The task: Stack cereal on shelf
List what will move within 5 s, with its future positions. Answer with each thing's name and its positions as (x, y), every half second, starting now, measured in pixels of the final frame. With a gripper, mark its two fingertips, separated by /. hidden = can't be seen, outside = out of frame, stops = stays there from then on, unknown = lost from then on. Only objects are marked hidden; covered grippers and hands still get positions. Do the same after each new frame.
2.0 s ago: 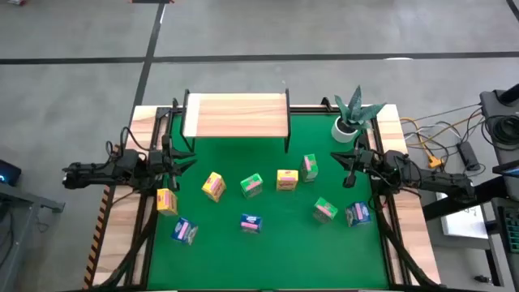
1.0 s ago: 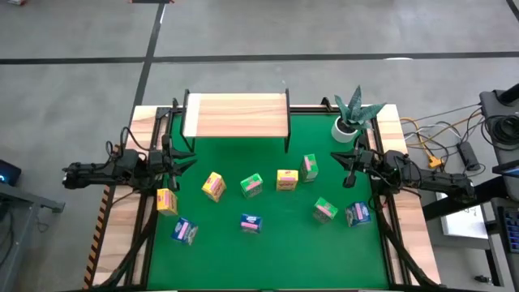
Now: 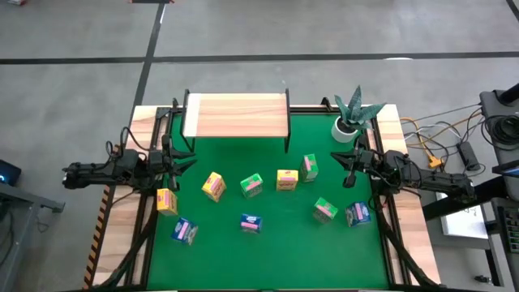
robot's left gripper: (197, 155)/(198, 160) (197, 155)/(198, 160) (197, 155)/(198, 160) (197, 155)/(198, 160) (197, 155)/(198, 160) (196, 154)/(196, 158) (178, 141)/(177, 145) (168, 136)/(168, 140) (176, 134)/(176, 138) (214, 138)/(214, 141) (239, 161)/(241, 164)
robot's right gripper: (328, 156)/(328, 156) (328, 156)/(328, 156) (328, 156)/(328, 156) (328, 156)/(328, 156) (328, 156)/(328, 156) (334, 147)/(334, 147) (338, 145)/(338, 145) (333, 139)/(333, 139) stops

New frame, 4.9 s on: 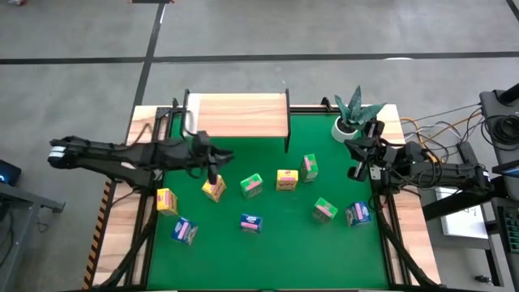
green cereal box: (251, 186) (251, 186) (251, 186) (251, 186) hidden hidden hidden (247, 161) (243, 153) (231, 130) (217, 99)
robot's left gripper: (235, 154)/(236, 157) (246, 185)/(247, 189) (247, 176)/(251, 187) (248, 174)/(255, 189) (249, 176)/(254, 189) (250, 178)/(253, 187) (246, 174)/(248, 183) (243, 159)/(246, 168) (235, 146)/(238, 156) (228, 115)/(232, 124) (211, 87)/(215, 95)

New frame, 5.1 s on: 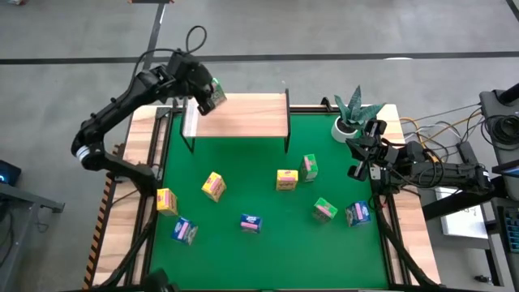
green cereal box: (214, 93) (211, 105) (211, 103) (211, 104) (211, 104) (211, 104) (211, 104) hidden (208, 102) (207, 100) (207, 98)
robot's left gripper: (208, 85)/(213, 93) (208, 95)/(212, 103) (203, 90)/(209, 102) (211, 86)/(218, 98) (211, 93)/(212, 94) (209, 91)/(209, 92) (210, 88)/(210, 88) (227, 117)/(227, 117) (209, 114)/(209, 114) (207, 107)/(207, 107) (206, 107)/(206, 107)

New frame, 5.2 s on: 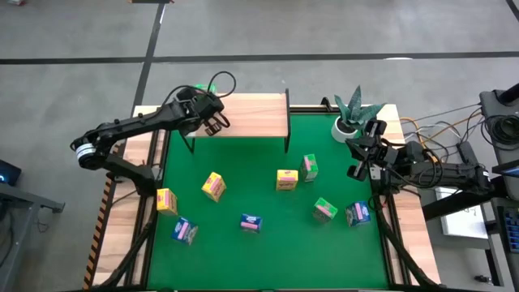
robot's left gripper: (207, 106)/(207, 106) (208, 103)/(208, 103) (210, 103)/(210, 103) (211, 102)/(211, 102) (212, 101)/(212, 101) (211, 100)/(211, 100) (211, 100)/(211, 100) (211, 102)/(211, 102) (239, 149)/(239, 149) (230, 181)/(230, 181) (224, 181)/(224, 181)
robot's right gripper: (335, 141)/(335, 141) (335, 142)/(335, 142) (335, 142)/(335, 142) (335, 142)/(335, 142) (335, 142)/(335, 142) (334, 142)/(334, 142) (334, 142)/(334, 142) (334, 142)/(334, 142) (334, 142)/(334, 142) (335, 141)/(335, 141) (321, 146)/(321, 146)

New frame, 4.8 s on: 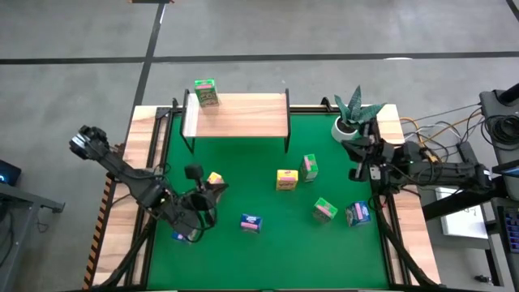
yellow cereal box: (287, 180) (287, 180) (287, 180) (287, 180) (287, 180) (287, 180) (287, 180) (286, 180) (281, 178) (266, 158) (257, 123)
robot's left gripper: (228, 184)/(228, 184) (216, 174)/(216, 174) (212, 171)/(212, 171) stops
robot's right gripper: (331, 143)/(331, 143) (302, 148)/(302, 148) (294, 154)/(294, 154) (289, 167)/(289, 167) (286, 179)/(286, 170) (289, 183)/(289, 169) (289, 181)/(289, 171) (289, 180)/(289, 173) (287, 179)/(287, 173) (274, 155)/(275, 148) (264, 122)/(266, 115)

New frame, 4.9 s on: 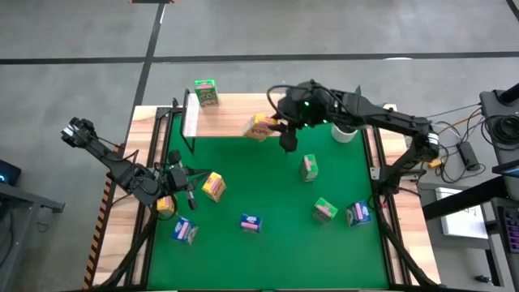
yellow cereal box: (259, 127) (247, 105) (247, 103) (249, 104) (250, 104) (249, 104) (246, 103) (244, 102) (241, 101) (238, 100) (237, 99)
robot's right gripper: (268, 126)/(270, 119) (253, 104)/(254, 97) (252, 102)/(253, 94) (250, 102)/(253, 90) (259, 100)/(261, 88) (269, 117)/(269, 116) (256, 103)/(256, 103) (261, 109)/(261, 109) (248, 99)/(248, 99) (247, 119)/(247, 119) (238, 110)/(238, 110)

